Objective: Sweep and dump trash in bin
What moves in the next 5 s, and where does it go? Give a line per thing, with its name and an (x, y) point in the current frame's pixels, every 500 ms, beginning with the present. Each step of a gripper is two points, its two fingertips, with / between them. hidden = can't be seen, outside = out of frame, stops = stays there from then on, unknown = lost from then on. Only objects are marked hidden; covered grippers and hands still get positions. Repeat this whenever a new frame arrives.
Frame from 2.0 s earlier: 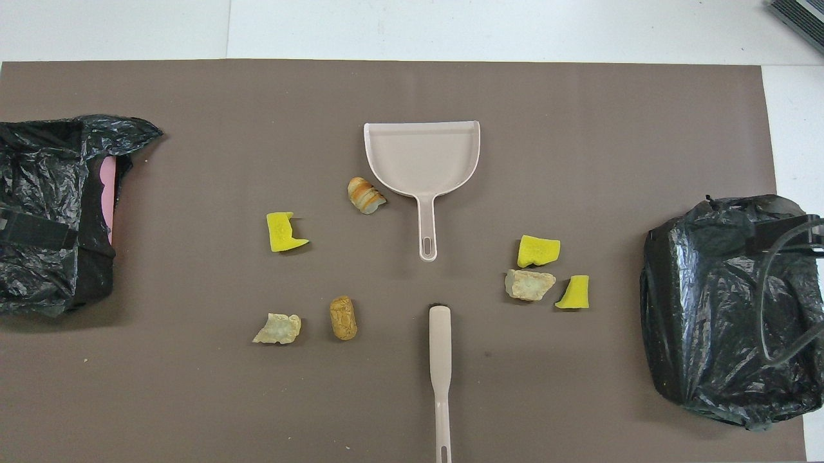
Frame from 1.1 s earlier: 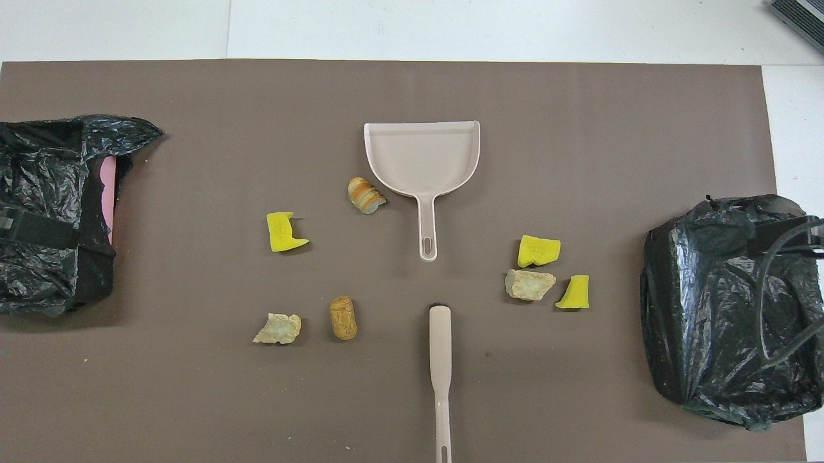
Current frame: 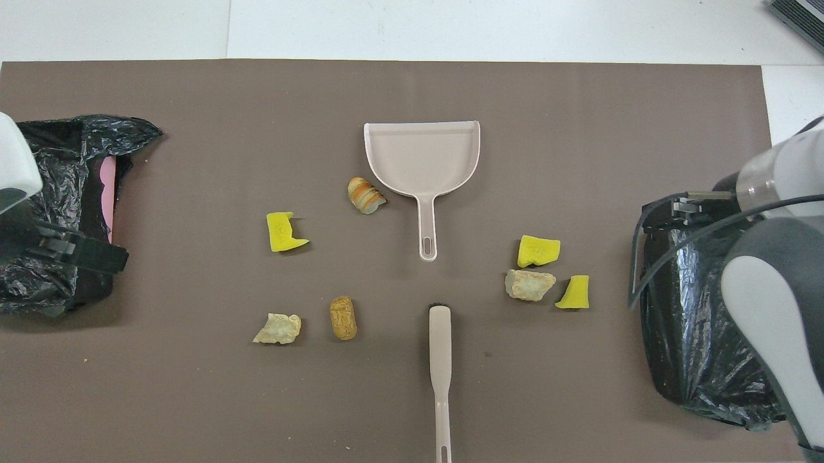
beige dustpan: (422, 171) (422, 171) (422, 171) (422, 171) (422, 171) (425, 165) (434, 149) (451, 141) (463, 193) (458, 257) (441, 275)
beige hand brush: (440, 381) (440, 381) (440, 381) (440, 381) (440, 381) (436, 380) (426, 378) (416, 374) (355, 334) (281, 289) (255, 279)
orange-striped croissant piece: (366, 195) (366, 195) (366, 195) (366, 195) (366, 195) (355, 208) (328, 240) (318, 252) (318, 252) hidden (318, 252)
robot's left gripper: (203, 307)/(130, 289) (342, 376)/(276, 364) (410, 434)/(351, 422) (464, 422)/(414, 422) (465, 411)/(417, 412) (458, 410)/(420, 411) (434, 407)/(420, 406) (402, 384)/(388, 383) (341, 333)/(326, 334) (271, 303)/(256, 306) (230, 278)/(215, 280)
robot's right gripper: (654, 214)/(595, 213) (571, 188)/(517, 181) (480, 185)/(430, 184) (454, 206)/(407, 211) (450, 213)/(412, 221) (436, 218)/(419, 222) (469, 196)/(455, 205) (552, 188)/(544, 203) (569, 232)/(565, 248) (515, 279)/(511, 296) (508, 308)/(504, 325)

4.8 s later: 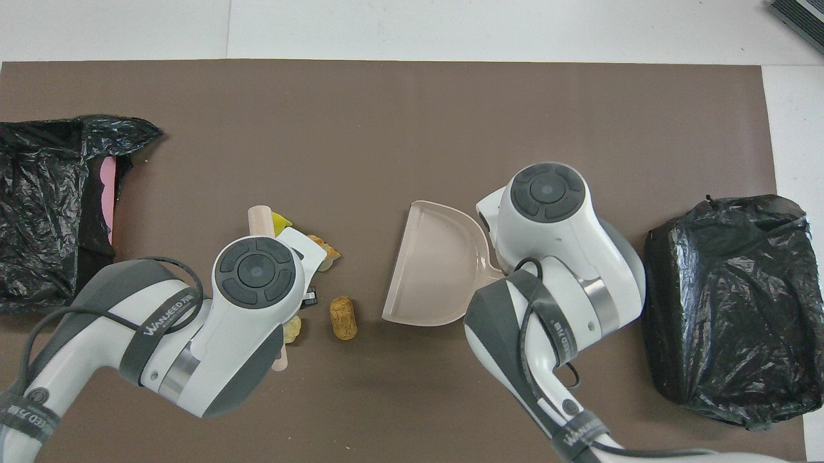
beige dustpan: (448, 266) (433, 285) (422, 298) (419, 300) (418, 306) (418, 311) (419, 319) (422, 329) (423, 328) (429, 324) (436, 320)
beige hand brush: (269, 287) (239, 269) (231, 263) (279, 289) (325, 319) (361, 347) (318, 358) (249, 371) (260, 356) (328, 353) (389, 343)
yellow L-shaped sponge scrap: (273, 235) (273, 235) (281, 239) (315, 258) (362, 294) (407, 347) (412, 352) (421, 361) (422, 361) (426, 356) (432, 353)
orange-striped croissant piece: (318, 252) (318, 252) (321, 253) (339, 257) (379, 276) (421, 318) (424, 326) (429, 332) (430, 331) (434, 327) (439, 324)
pale bread piece: (278, 329) (278, 329) (278, 329) (278, 329) hidden (278, 329) hidden (278, 329) (288, 325) (346, 304) (402, 284)
brown oval nugget: (342, 318) (342, 318) (342, 318) (342, 318) (342, 319) hidden (378, 359) (389, 373) (390, 372) (395, 368) hidden
robot's left gripper: (248, 289)/(233, 292) (217, 275)/(203, 274) (238, 288)/(224, 286) (300, 325)/(288, 322) (363, 373)/(351, 367) (349, 370)/(335, 367) (291, 392)/(276, 397) (256, 384)/(243, 392) (301, 363)/(289, 371) (364, 374)/(351, 378) (407, 363)/(393, 364)
robot's right gripper: (513, 302)/(509, 319) (502, 311)/(497, 328) (493, 316)/(487, 332) (492, 317)/(488, 333) (492, 319)/(488, 336) (493, 321)/(490, 338) (498, 315)/(499, 332) (499, 314)/(500, 331) (500, 313)/(501, 330) (504, 312)/(505, 329) (509, 309)/(509, 326)

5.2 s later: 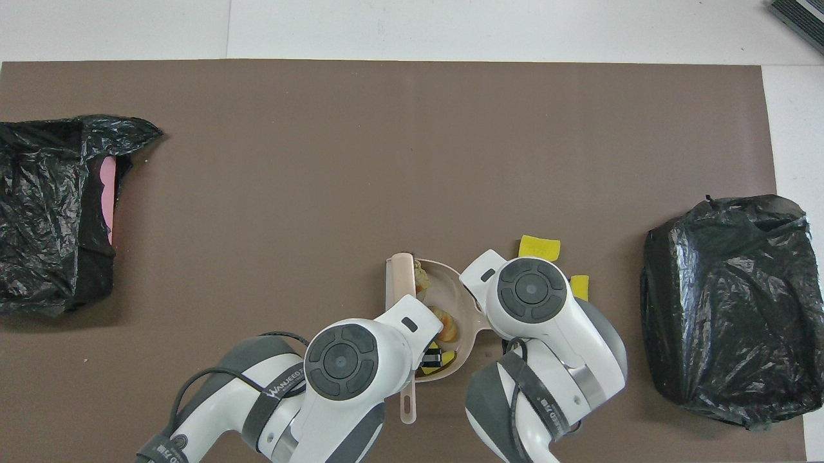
beige dustpan: (439, 319) (440, 316) (483, 271) (572, 249) (724, 254) (792, 293) (801, 327) (803, 336) (817, 330) (798, 299) (737, 269)
beige hand brush: (404, 334) (393, 350) (374, 408) (402, 429) (404, 426) (413, 426) stops
yellow L-shaped sponge scrap: (434, 352) (434, 350) (472, 307) (555, 289) (701, 297) (789, 336) (786, 363) (779, 370) (756, 386) stops
orange-striped croissant piece: (440, 324) (439, 322) (483, 280) (566, 258) (714, 267) (800, 304) (807, 334) (804, 342) (739, 345) stops
pale bread piece: (417, 279) (416, 278) (466, 230) (552, 200) (712, 207) (784, 251) (785, 285) (778, 294) (720, 309) (720, 309) hidden
brown oval nugget: hidden hidden (436, 309) (515, 293) (660, 296) (746, 337) (734, 365) (728, 377) stops
robot's left gripper: (416, 356)/(403, 356) (392, 391)/(377, 391) (384, 431)/(369, 432) outside (414, 462)/outside (426, 456)/(383, 459) (420, 391)/(368, 392) (387, 277)/(334, 275) (269, 241)/(203, 227) (135, 247)/(49, 235) (77, 215)/outside
robot's right gripper: (509, 309)/(509, 326) (513, 307)/(513, 324) (566, 272)/(563, 290) (686, 254)/(683, 275) outside outside outside outside outside outside outside

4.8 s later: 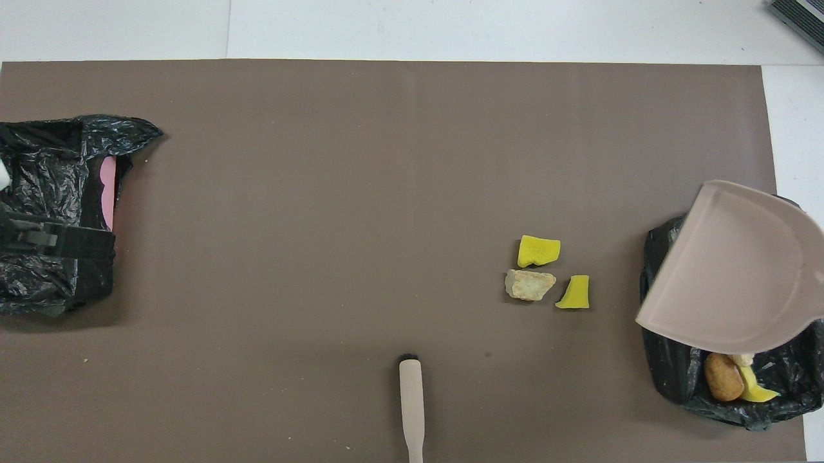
beige dustpan: (747, 273) (715, 261) (715, 261) (678, 242) (631, 218) (497, 199) (405, 175) (386, 174) stops
robot's left gripper: (86, 227)/(2, 216) (53, 215)/outside (48, 221)/outside (47, 221)/outside (47, 221)/outside (47, 221)/outside (47, 221)/outside (47, 221)/outside (47, 221)/outside (47, 221)/outside (91, 230)/(10, 212)
robot's right gripper: outside outside outside/(820, 329) (744, 277)/(726, 294) (685, 275)/(664, 287) (504, 262)/(484, 264) (408, 220)/(390, 220) (408, 221)/(374, 220) (454, 269)/(397, 273) (442, 391)/(383, 399) (451, 455)/(397, 462)

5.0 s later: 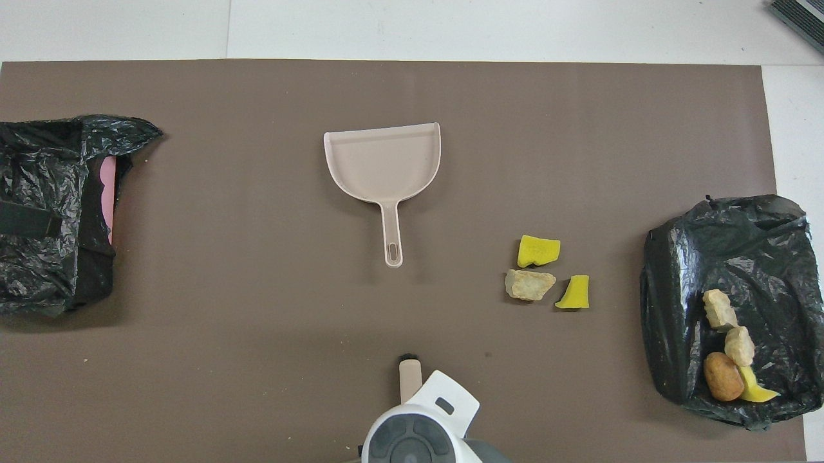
beige dustpan: (385, 176) (385, 176) (385, 176) (385, 176) (385, 176) (384, 175) (371, 185) (359, 201) (360, 226) (370, 249) (375, 271)
beige hand brush: (412, 423) (412, 423) (415, 423) (438, 421) (533, 358) (612, 309) (591, 308) (576, 320) (587, 337) (547, 343) (479, 342)
yellow rectangular sponge scrap: (538, 251) (538, 251) (538, 251) (538, 251) (538, 251) (538, 251) (529, 251) (517, 251) (509, 252) stops
cream bread chunk: (529, 284) (529, 284) (529, 284) (529, 284) (529, 284) (529, 284) (519, 285) (507, 286) (500, 287) (486, 283) (445, 270)
small yellow sponge wedge: (574, 293) (574, 293) (574, 293) (574, 293) (574, 293) (574, 293) (555, 298) (535, 304) (527, 309) (510, 308) (451, 312)
robot's left gripper: (85, 231)/(5, 212) (272, 224)/(207, 209) (387, 222)/(334, 216) (420, 232)/(371, 230) (418, 221)/(371, 226) (398, 219)/(377, 221) (366, 218)/(351, 215) (311, 242)/(300, 230) (301, 245)/(296, 230) (309, 266)/(307, 250) (317, 285)/(316, 269)
robot's right gripper: (451, 455)/(397, 462) (445, 462)/outside (428, 462)/outside (455, 456)/(441, 458) (561, 382)/(545, 382) (635, 333)/(621, 334) (618, 334)/(605, 337) (572, 348)/(559, 351) (624, 375)/(609, 376) (565, 373)/(552, 374) (477, 369)/(464, 370)

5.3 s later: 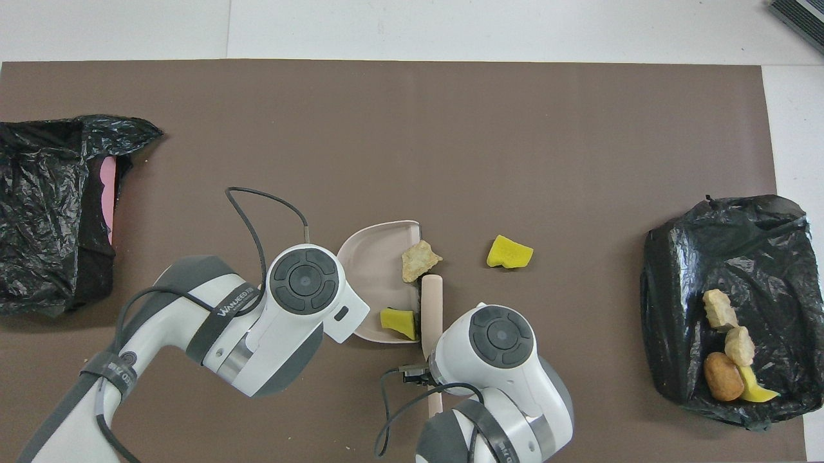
beige dustpan: (369, 283) (369, 284) (366, 280) (359, 275) (359, 275) (359, 275) (357, 273) (349, 267) (288, 241) (170, 208) (100, 197)
beige hand brush: (434, 345) (519, 315) (564, 274) (463, 305) (420, 320) (445, 352) (462, 393) (455, 417) (440, 420) stops
yellow rectangular sponge scrap: (509, 252) (509, 252) (509, 252) (424, 272) (381, 283) (384, 280) (384, 278) (375, 272) (321, 245) (211, 210) (147, 194)
cream bread chunk: (420, 261) (421, 265) (418, 262) (390, 251) (368, 245) (368, 243) (366, 241) (359, 235) (298, 208) (177, 175) (104, 163)
small yellow sponge wedge: (398, 322) (399, 318) (395, 313) (389, 305) (373, 311) (375, 310) (372, 308) (365, 302) (311, 277) (214, 245) (156, 230)
robot's left gripper: (311, 294)/(311, 278) (307, 294)/(306, 278) (303, 292)/(302, 276) (296, 294)/(293, 279) (297, 297)/(293, 281) (297, 297)/(293, 281) (297, 297)/(293, 281) (287, 288)/(284, 272) (222, 269)/(217, 252) (96, 250)/(85, 233) outside
robot's right gripper: (441, 375)/(428, 376) (536, 349)/(522, 352) (586, 295)/(573, 299) (478, 334)/(465, 337) (416, 354)/(404, 356) (470, 377)/(456, 378) (476, 450)/(461, 449) (466, 462)/(452, 462) (449, 462)/(435, 462) (454, 458)/(440, 459) (456, 457)/(441, 458)

